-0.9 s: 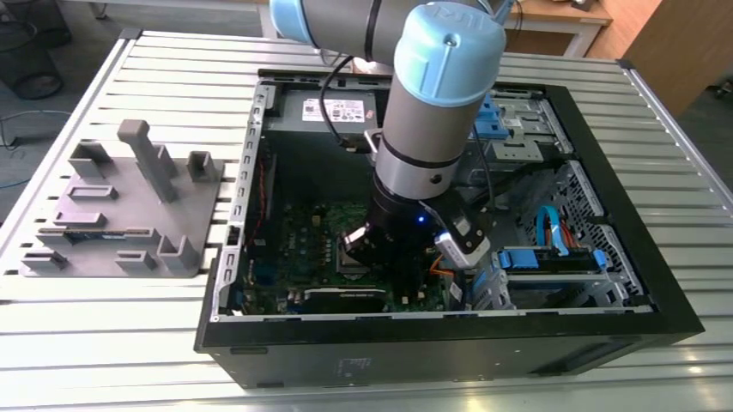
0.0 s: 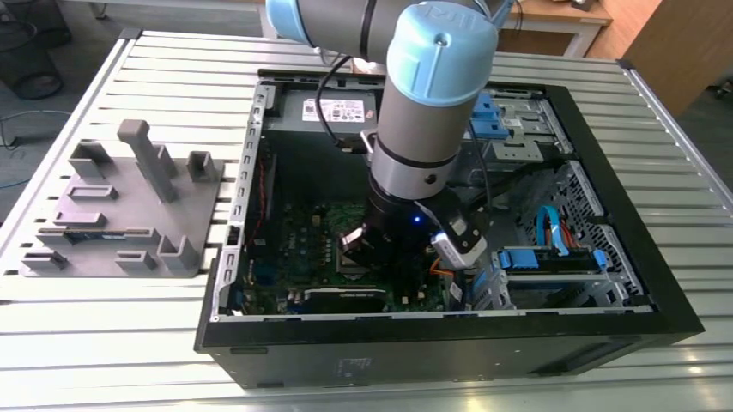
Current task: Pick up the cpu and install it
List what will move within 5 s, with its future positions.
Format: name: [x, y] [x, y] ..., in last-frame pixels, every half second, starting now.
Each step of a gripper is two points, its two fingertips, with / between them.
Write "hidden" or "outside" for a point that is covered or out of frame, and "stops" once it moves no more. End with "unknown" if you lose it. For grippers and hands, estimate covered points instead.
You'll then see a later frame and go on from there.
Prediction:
gripper: [393, 291]/[392, 292] [391, 292]/[391, 292] [392, 293]/[391, 293] [392, 293]/[392, 293] [393, 289]/[392, 289] [394, 283]/[394, 283] [395, 278]/[394, 278] [394, 278]/[394, 278] [388, 276]/[388, 276] [382, 270]/[382, 271] [376, 268]/[376, 269]

